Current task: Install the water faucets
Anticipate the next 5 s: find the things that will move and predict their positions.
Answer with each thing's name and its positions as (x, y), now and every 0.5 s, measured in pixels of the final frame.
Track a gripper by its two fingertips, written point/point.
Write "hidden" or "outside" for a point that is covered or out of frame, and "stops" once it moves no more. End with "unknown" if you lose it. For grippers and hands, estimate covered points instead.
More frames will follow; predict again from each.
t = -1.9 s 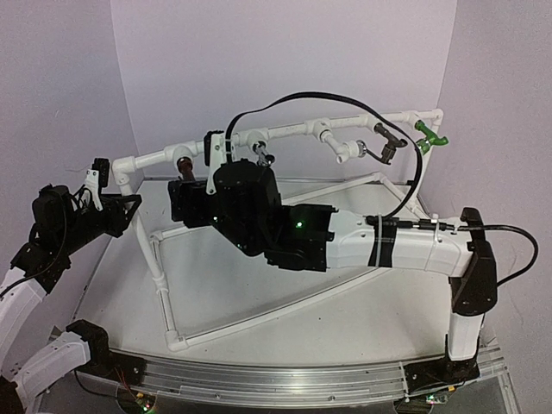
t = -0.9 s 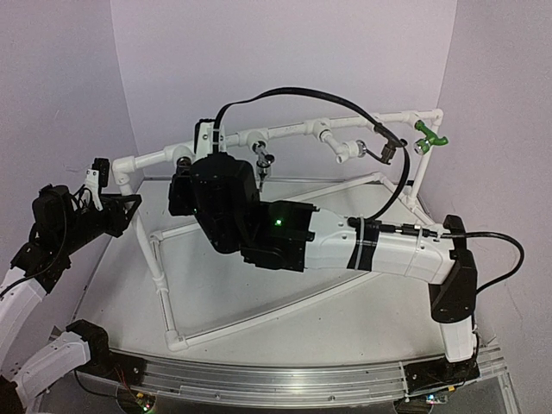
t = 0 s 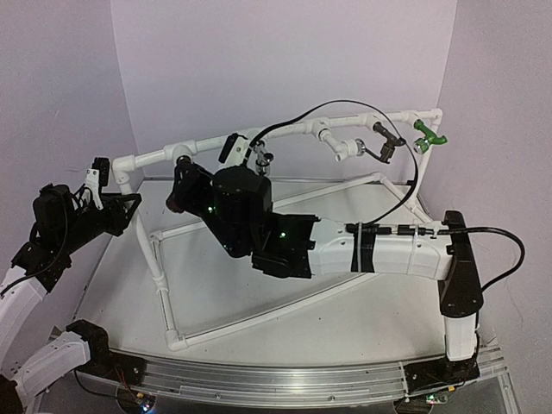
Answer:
brown faucet: (183, 186) (183, 187) (184, 187) (184, 187) (184, 187) (184, 187) (181, 185) (178, 180) (177, 171) (187, 166) (194, 168)
right gripper: (179, 165)/(195, 173) (172, 196)/(201, 199) (184, 252)/(206, 213) (199, 270)/(199, 216) (187, 230)/(171, 201) (184, 205)/(169, 184) (186, 194)/(174, 179) (183, 188)/(177, 173) (179, 184)/(185, 168) (179, 167)/(195, 168) (180, 160)/(199, 169)

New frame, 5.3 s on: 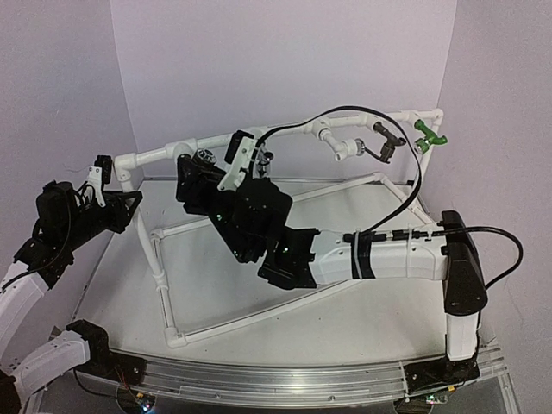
brown faucet: (196, 171) (196, 172) (196, 172) (196, 172) (196, 172) (197, 173) (193, 177) (189, 179) stops
right gripper: (181, 159)/(200, 170) (168, 182)/(217, 171) (205, 244)/(209, 185) (198, 211)/(182, 175) (196, 181)/(182, 160) (192, 182)/(187, 164) (182, 179)/(190, 165) (175, 175)/(198, 172) (170, 191)/(204, 178) (173, 229)/(194, 177) (197, 209)/(180, 176)

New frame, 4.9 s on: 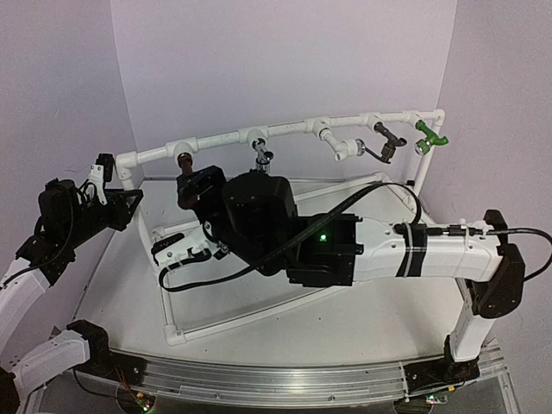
brown faucet: (189, 181) (187, 182) (177, 176) (181, 167) (184, 168) (184, 168) (188, 168) (198, 170) stops
right gripper: (198, 217)/(179, 179) (194, 187)/(181, 170) (187, 182)/(183, 165) (179, 178)/(193, 171) (165, 191)/(207, 183) (154, 178)/(205, 154) (176, 158)/(197, 158) (185, 177)/(213, 159) (184, 207)/(212, 159) (190, 218)/(174, 195) (191, 186)/(186, 168)

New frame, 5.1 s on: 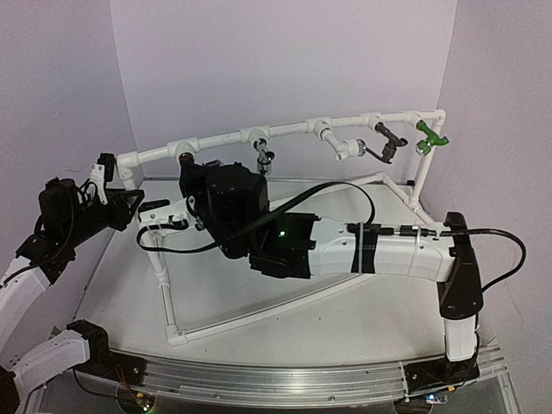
brown faucet: (199, 173) (195, 177) (191, 182) (188, 183) (187, 183) (185, 182) (177, 172) (186, 164) (191, 166) stops
right gripper: (191, 182)/(187, 164) (179, 180)/(194, 167) (179, 170)/(199, 173) (181, 199)/(207, 151) (191, 218)/(190, 167) (193, 193)/(182, 170) (184, 180)/(183, 163) (175, 169)/(199, 164) (175, 206)/(218, 178) (190, 231)/(190, 175) (195, 180)/(183, 158)

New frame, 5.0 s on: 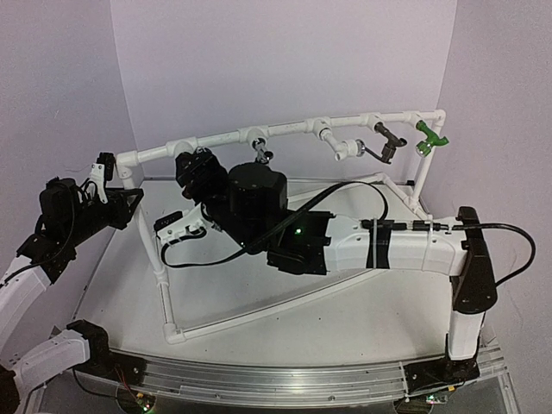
brown faucet: (194, 168) (193, 172) (191, 176) (190, 180) (185, 178) (180, 175) (176, 172) (182, 169) (188, 166) (191, 164) (194, 166)
right gripper: (196, 177)/(183, 157) (189, 178)/(193, 164) (182, 179)/(202, 172) (175, 180)/(211, 179) (178, 180)/(202, 173) (180, 180)/(192, 167) (183, 181)/(184, 162) (178, 200)/(188, 167) (174, 219)/(192, 171) (185, 220)/(187, 173) (194, 200)/(183, 168)

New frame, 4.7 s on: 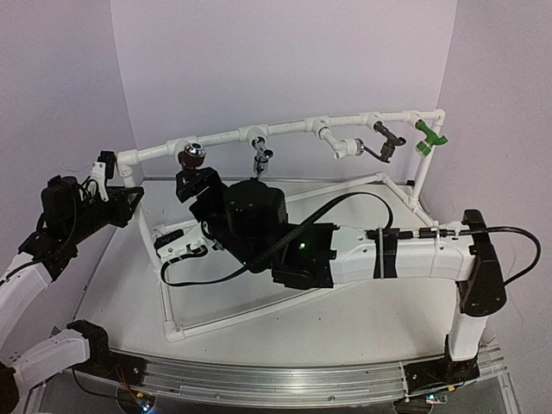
brown faucet: (191, 164) (195, 168) (197, 172) (194, 175) (192, 177) (189, 179) (188, 179) (188, 179) stops
right gripper: (198, 211)/(179, 173) (192, 192)/(185, 165) (186, 175)/(191, 157) (172, 177)/(198, 159) (157, 179)/(205, 162) (172, 169)/(200, 167) (158, 204)/(187, 163) (194, 211)/(173, 172) (186, 204)/(169, 182) (183, 206)/(167, 189) (181, 206)/(166, 193)

